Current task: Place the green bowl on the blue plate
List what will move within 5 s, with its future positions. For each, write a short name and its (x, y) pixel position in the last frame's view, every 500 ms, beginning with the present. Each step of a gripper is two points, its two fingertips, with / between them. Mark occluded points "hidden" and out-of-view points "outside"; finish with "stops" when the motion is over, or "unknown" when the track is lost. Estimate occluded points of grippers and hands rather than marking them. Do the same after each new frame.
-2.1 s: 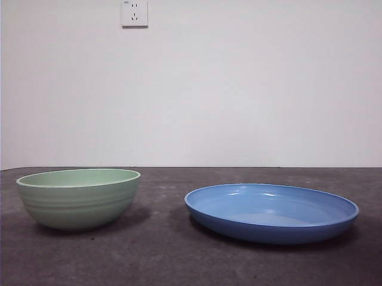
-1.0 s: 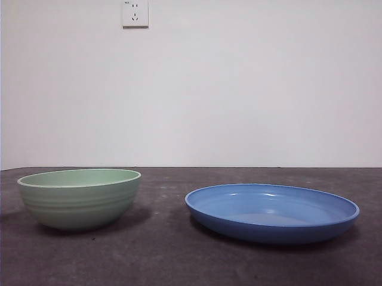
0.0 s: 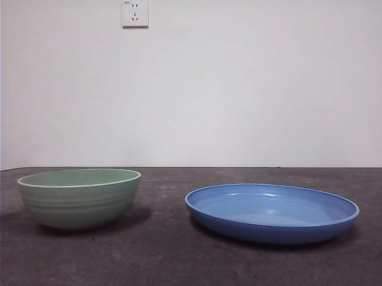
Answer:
green bowl: (79, 198) (79, 198) (79, 198) (79, 198) (79, 198) (79, 198) (79, 198) (79, 198) (79, 198) (82, 191) (118, 135)
left gripper: outside outside (52, 5)/(49, 9) (47, 15)/(40, 22) (64, 33)/(8, 70) (65, 126)/(3, 144) (71, 179)/(10, 190) (60, 200)/(12, 210) (41, 203)/(34, 206) (47, 192)/(40, 195) (85, 135)/(79, 137)

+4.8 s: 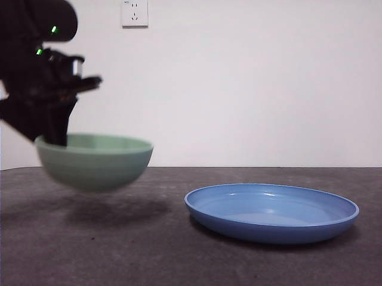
green bowl: (94, 162) (148, 103) (209, 118) (249, 159) (265, 181) (266, 189) (263, 193) stops
left gripper: (61, 161)/(54, 164) (115, 104)/(109, 106) (175, 121)/(169, 123) (211, 159)/(204, 162) (223, 179)/(216, 181) (224, 184)/(216, 186) (242, 167)/(201, 176) (210, 25)/(155, 58) outside outside outside

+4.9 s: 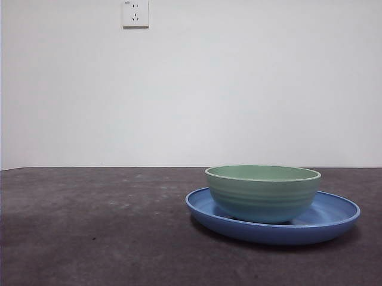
green bowl: (263, 194) (263, 194) (263, 194) (263, 194) (263, 194) (262, 194) (261, 188) (232, 169) (175, 159) (151, 175) (150, 195)
blue plate: (273, 215) (273, 215) (273, 215) (273, 215) (273, 215) (272, 215) (272, 210) (242, 191) (181, 180) (155, 195) (155, 217)
right gripper: outside (322, 0)/(350, 4) (323, 75)/(374, 111) (317, 134)/(365, 167) (320, 172)/(358, 194) (325, 203)/(352, 215) (327, 208)/(335, 212) (301, 185)/(308, 189) (244, 177)/(251, 181) (216, 189)/(231, 195) (226, 175)/(251, 186)

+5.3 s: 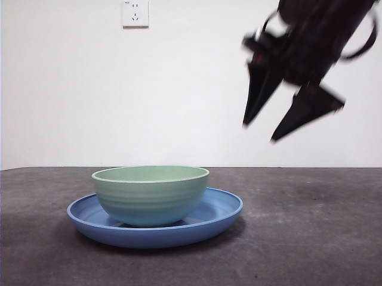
right gripper: (245, 125)/(273, 141) (275, 23)/(321, 60) (322, 0)/(360, 34) outside outside outside outside outside outside outside outside

